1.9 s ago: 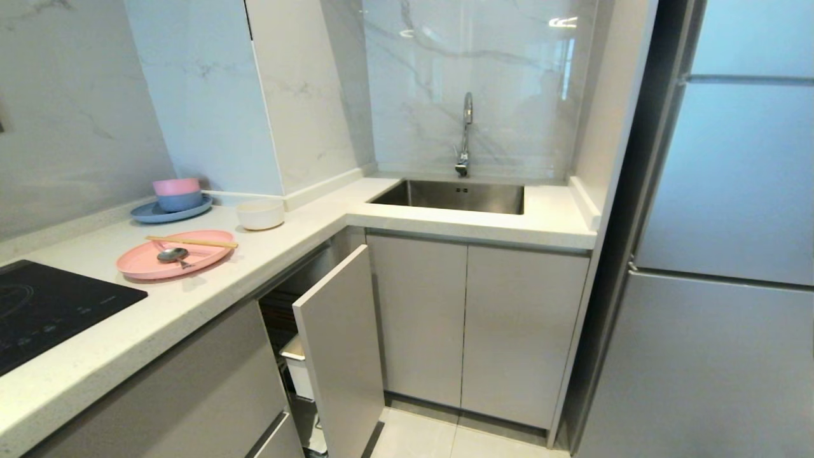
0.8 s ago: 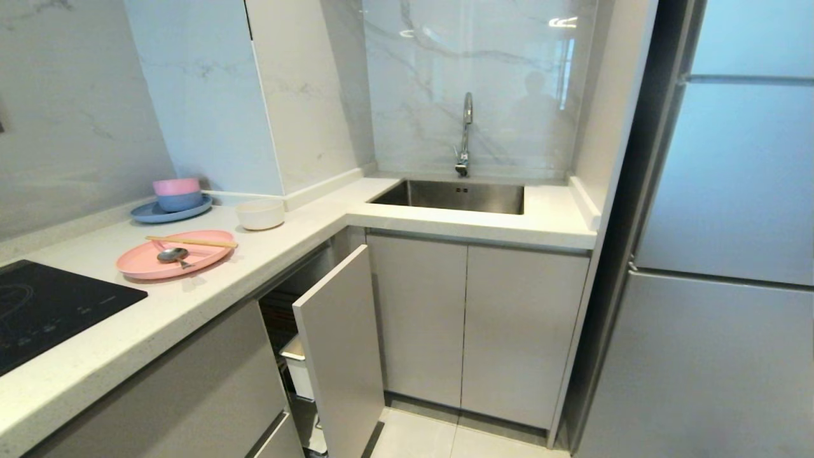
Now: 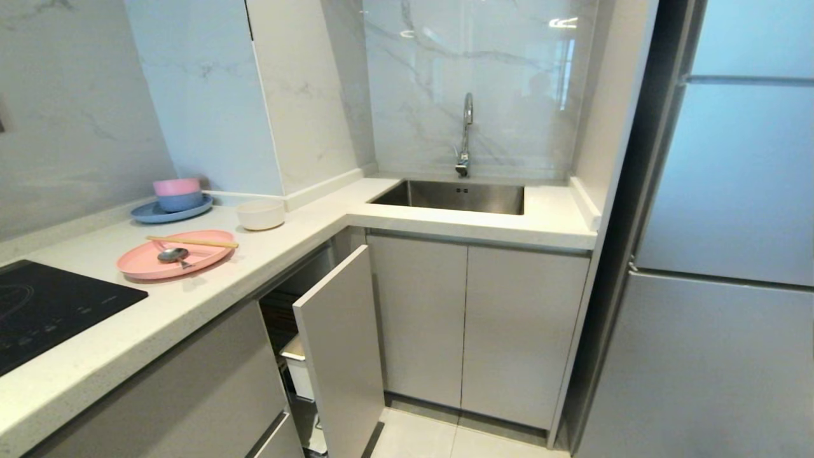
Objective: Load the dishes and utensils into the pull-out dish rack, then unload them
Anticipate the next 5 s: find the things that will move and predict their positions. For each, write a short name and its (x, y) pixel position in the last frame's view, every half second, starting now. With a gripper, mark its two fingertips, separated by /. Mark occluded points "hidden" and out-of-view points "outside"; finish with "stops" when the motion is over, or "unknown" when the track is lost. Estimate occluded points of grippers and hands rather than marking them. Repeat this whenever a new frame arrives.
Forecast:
pull-out dish rack drawer: (333, 359) (333, 359) (333, 359) (333, 359) (333, 359) (333, 359) (334, 359) (339, 361) (347, 364) (359, 367) (367, 368)
robot's left gripper: outside (20, 128)/(22, 128) (239, 189)/(240, 189) (291, 247)/(292, 248) (296, 263)/(324, 268) (304, 276)/(341, 283) (309, 287)/(349, 294) (320, 290)/(363, 297) (345, 294)/(389, 302) (372, 296)/(417, 304) (387, 299)/(433, 308)

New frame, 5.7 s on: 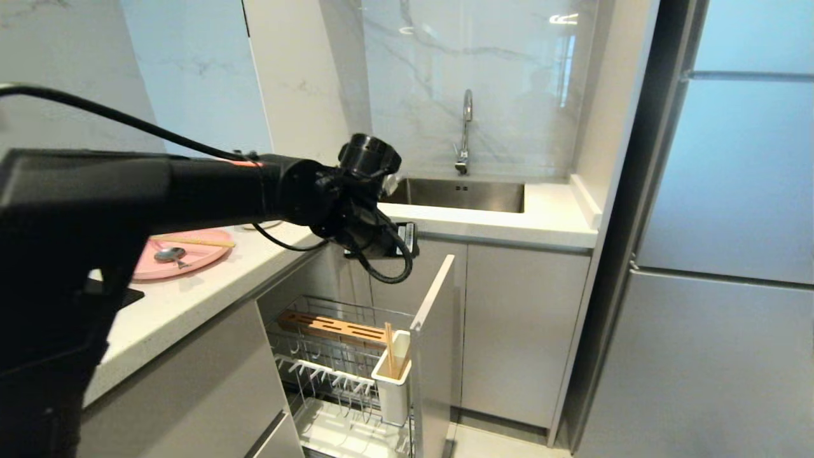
pull-out dish rack drawer: (376, 370) (376, 370) (376, 370) (376, 370) (376, 370) (376, 370) (376, 370) (376, 368) (371, 355) (364, 340) (358, 323)
white bowl: (261, 214) (261, 214) (261, 214) (261, 214) (261, 214) (261, 214) (261, 214) (258, 211) (245, 194) (224, 171) (195, 143)
robot's left gripper: (383, 249)/(412, 249) (309, 162)/(310, 162) outside outside outside outside stops

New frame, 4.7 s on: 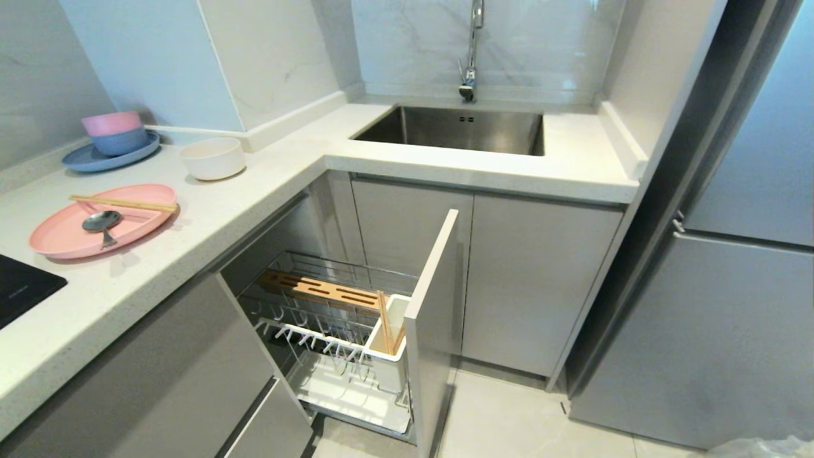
pull-out dish rack drawer: (361, 332) (356, 315) (349, 297) (342, 276) (335, 263) stops
white bowl: (214, 159) (179, 130) (139, 98) (90, 64) (51, 40) stops
robot's left gripper: outside outside outside outside outside outside outside outside outside (21, 11)/(23, 11) outside/(56, 2)

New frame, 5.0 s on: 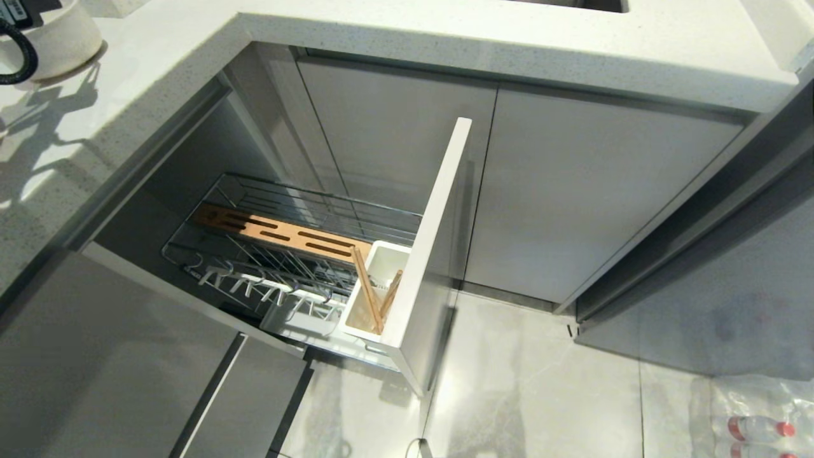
white bowl: (47, 38) (40, 40) (30, 42) (25, 44) (22, 48) (13, 32) (0, 3) (61, 37) (180, 85) (294, 134) (329, 165)
robot's left gripper: outside/(56, 2) (11, 30)/(92, 18) (23, 43)/(110, 31) (43, 44)/(96, 37) (65, 34)/(66, 34) outside outside outside outside (299, 74)/(299, 73) (328, 123)/(329, 122)

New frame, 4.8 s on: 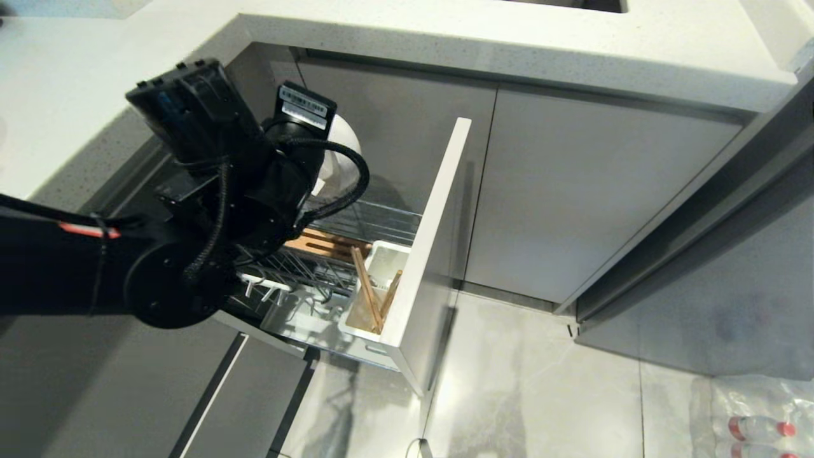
white bowl: (324, 156) (336, 178) (342, 191) (344, 195) (346, 197) (348, 200) (346, 204) (343, 207) stops
robot's left gripper: (320, 107)/(321, 105) (332, 137)/(333, 136) (339, 157)/(340, 156) (340, 163)/(340, 162) (339, 166)/(339, 165) (341, 173)/(341, 172) (344, 181)/(344, 180) (344, 189)/(347, 175) (343, 199)/(352, 162) (327, 183)/(335, 139) (318, 142)/(318, 141)

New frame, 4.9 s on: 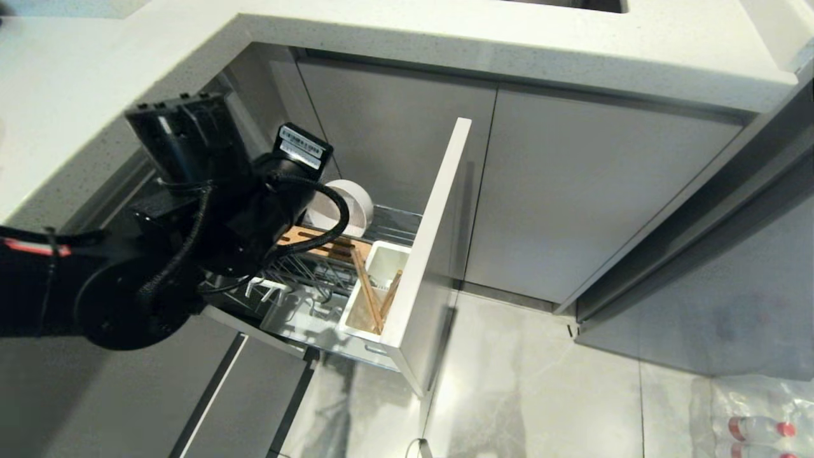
robot's left gripper: (322, 149)/(323, 147) (218, 17)/(219, 15) outside outside outside outside outside outside outside outside outside

